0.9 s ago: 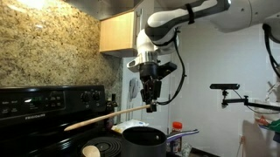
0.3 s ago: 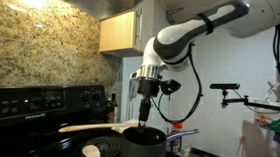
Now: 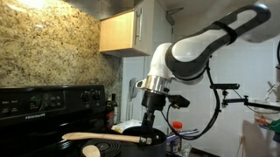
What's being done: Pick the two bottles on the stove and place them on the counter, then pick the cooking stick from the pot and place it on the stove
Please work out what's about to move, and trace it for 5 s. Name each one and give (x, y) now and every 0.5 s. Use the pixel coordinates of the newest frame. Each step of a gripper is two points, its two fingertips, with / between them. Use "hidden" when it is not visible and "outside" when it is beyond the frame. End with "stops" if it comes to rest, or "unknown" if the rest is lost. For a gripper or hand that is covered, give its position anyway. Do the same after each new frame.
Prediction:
wooden cooking spoon: (104, 137) (105, 135) (107, 131) (114, 144) hidden (97, 155) stops
gripper: (142, 146)/(141, 149) (142, 144)/(141, 147) (142, 143)/(140, 146) outside outside outside outside outside outside outside (177, 127)/(167, 146)

